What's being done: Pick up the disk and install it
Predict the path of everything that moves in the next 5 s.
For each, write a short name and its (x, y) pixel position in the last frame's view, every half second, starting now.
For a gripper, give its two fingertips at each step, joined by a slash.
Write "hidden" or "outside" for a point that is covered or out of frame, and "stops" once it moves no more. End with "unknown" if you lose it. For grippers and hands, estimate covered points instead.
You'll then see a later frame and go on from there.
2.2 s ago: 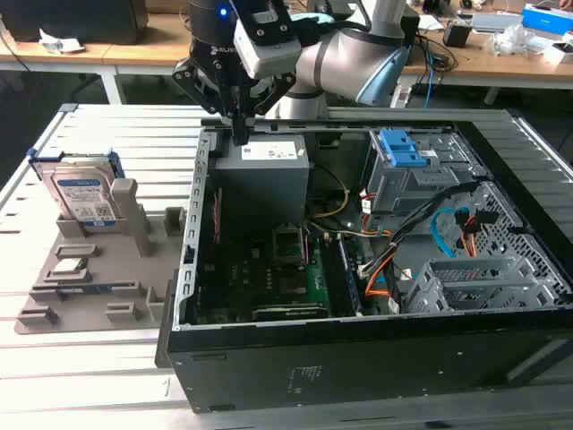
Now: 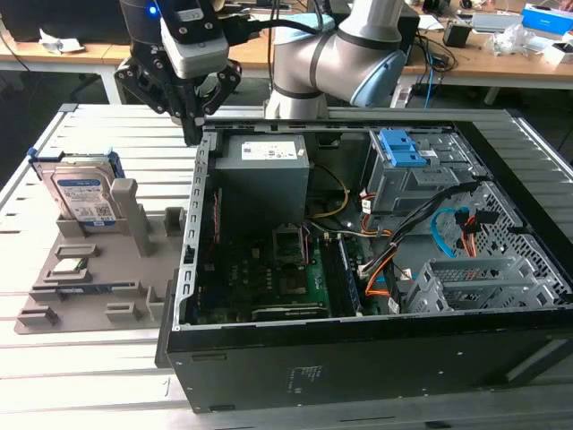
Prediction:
black robot gripper: (191, 145)/(195, 144) (178, 145)/(183, 144) (166, 145)/(171, 144) (153, 145)/(159, 144) (141, 145)/(147, 144) (131, 145)/(137, 144) (123, 145)/(129, 144) (116, 145)/(122, 144) (107, 145)/(114, 144) (100, 145)/(107, 143) (87, 145)/(94, 143)

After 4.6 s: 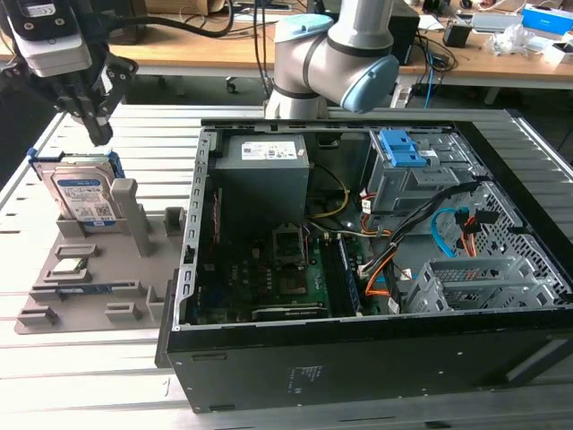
black robot gripper: (98, 145)/(106, 143) (84, 145)/(91, 143) (74, 145)/(81, 143) (65, 145)/(72, 143) (54, 145)/(61, 143) (46, 145)/(53, 144) (38, 146)/(45, 144) (30, 146)/(37, 144) (21, 146)/(29, 144) (13, 146)/(20, 144) (6, 146)/(13, 143)

